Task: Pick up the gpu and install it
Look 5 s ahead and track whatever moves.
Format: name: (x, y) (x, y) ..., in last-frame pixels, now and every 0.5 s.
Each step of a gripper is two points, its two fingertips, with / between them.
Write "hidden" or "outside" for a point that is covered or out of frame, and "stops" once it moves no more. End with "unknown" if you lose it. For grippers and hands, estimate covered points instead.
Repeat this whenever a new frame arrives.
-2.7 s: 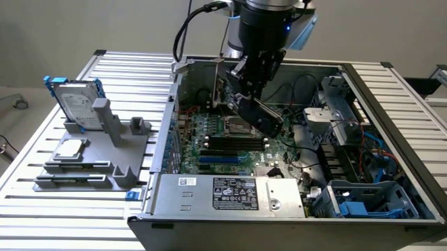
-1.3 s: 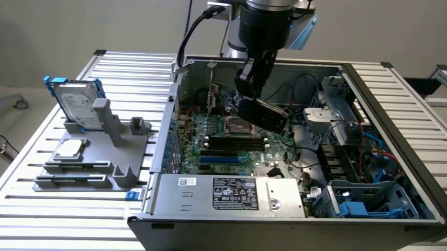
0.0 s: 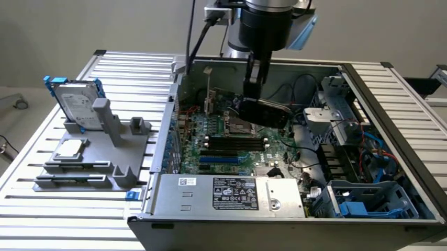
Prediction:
graphics card with black cooler: (249, 109) (249, 109) (249, 109) (249, 111) (247, 116) (243, 121) (240, 126) (235, 131) (229, 136) (225, 138) (223, 138)
gripper: (252, 101)/(251, 107) (252, 101)/(251, 107) (252, 102)/(252, 107) (252, 104)/(252, 110) (252, 109)/(253, 115) (249, 115)/(249, 121) (244, 120)/(244, 126) (238, 124)/(239, 131) (233, 129)/(234, 135) (227, 131)/(227, 137) (226, 131)/(226, 137)

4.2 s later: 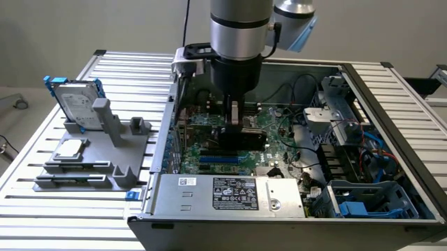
graphics card with black cooler: (226, 137) (224, 138) (223, 138) (223, 138) (222, 139) (222, 140) (221, 141) (220, 141) stops
gripper: (230, 130)/(230, 136) (227, 131)/(227, 137) (226, 131)/(226, 137) (225, 131)/(226, 137) (225, 132)/(226, 138) (225, 133)/(225, 140) (224, 134)/(224, 140) stops

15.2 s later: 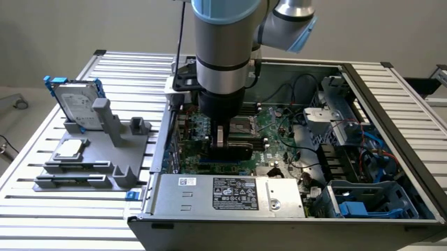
gripper: (219, 144)/(219, 150) (219, 144)/(219, 151) (219, 144)/(219, 151) (219, 144)/(219, 152) (219, 142)/(219, 154) (219, 139)/(219, 151) (219, 133)/(219, 145) (219, 134)/(219, 142) (219, 138)/(219, 138) stops

